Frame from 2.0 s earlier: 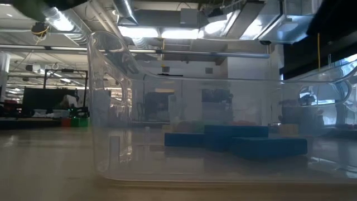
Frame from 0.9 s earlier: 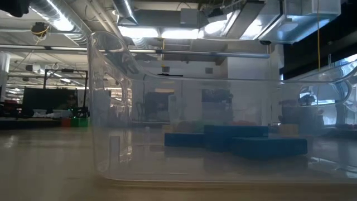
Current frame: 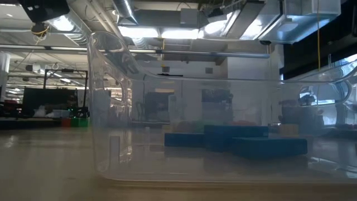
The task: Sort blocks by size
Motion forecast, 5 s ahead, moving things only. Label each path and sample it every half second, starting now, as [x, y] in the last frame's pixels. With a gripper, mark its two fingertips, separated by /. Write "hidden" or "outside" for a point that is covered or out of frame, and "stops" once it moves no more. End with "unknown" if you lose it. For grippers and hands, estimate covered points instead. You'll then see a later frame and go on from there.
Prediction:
plain wooden block: hidden hidden hidden hidden hidden hidden hidden [287, 48] [193, 29] [108, 20] [33, 19]
robot's left gripper: [60, 7]/outside [61, 7]/outside [63, 8]/outside [65, 9]/outside [67, 9]/outside [68, 10]/outside [70, 10]/outside [73, 10]/outside [99, 14]/outside [121, 6]/outside [134, 10]/outside
robot's right gripper: outside outside outside outside [349, 116]/[353, 115] [349, 114]/[351, 113] [332, 63]/[330, 65] [278, 37]/[277, 42] outside/[186, 11] [111, 1]/[119, 19] outside/[51, 20]

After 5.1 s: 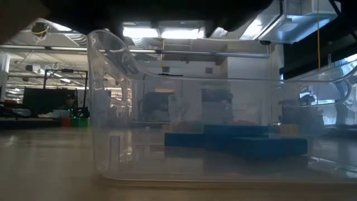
plain wooden block: [17, 18] [8, 10] hidden hidden hidden hidden hidden hidden hidden hidden hidden
robot's left gripper: [133, 12]/outside [119, 2]/outside outside outside outside outside outside outside outside outside outside
robot's right gripper: outside/[36, 15] outside/[25, 8] outside outside outside outside outside outside outside outside/[228, 12] [346, 34]/[321, 43]

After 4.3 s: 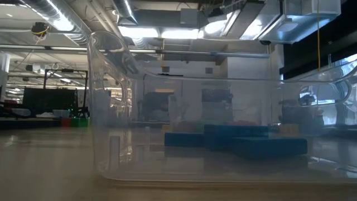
robot's left gripper: outside outside [139, 5]/outside [161, 15]/outside [164, 12]/outside [164, 12]/outside [164, 11]/outside [164, 11]/outside [164, 12]/outside [164, 12]/outside [170, 33]/[177, 20]
robot's right gripper: outside [309, 23]/[289, 35] outside outside outside outside outside outside outside outside outside

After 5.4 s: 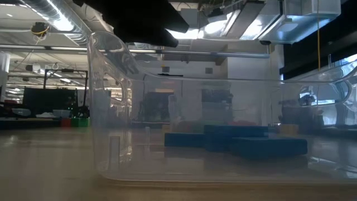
red block: hidden hidden hidden hidden hidden hidden [340, 10] hidden [71, 10] hidden hidden
robot's left gripper: [176, 42]/[184, 31] [176, 42]/[184, 31] [176, 43]/[183, 32] [176, 43]/[183, 32] [176, 40]/[183, 30] outside outside outside outside outside outside
robot's right gripper: outside outside outside outside outside outside outside outside outside/[92, 0] outside outside

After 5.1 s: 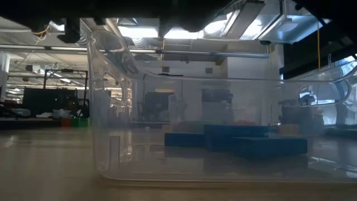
robot's left gripper: outside outside outside outside outside [146, 2]/outside [154, 9]/outside [154, 9]/outside [154, 9]/outside stops

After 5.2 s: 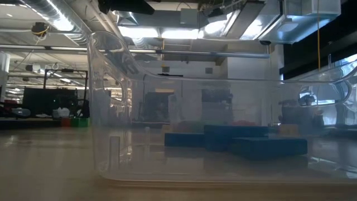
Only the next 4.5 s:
yellow block: hidden hidden hidden [251, 56] [233, 74] [237, 93] [237, 95] [237, 107] [237, 117] [237, 117]
robot's right gripper: outside outside [316, 56]/[303, 58] [243, 63]/[240, 62] [232, 80]/[232, 80] [233, 94]/[233, 94] [234, 95]/[234, 94] [239, 73]/[236, 77] [301, 13]/[282, 31] outside

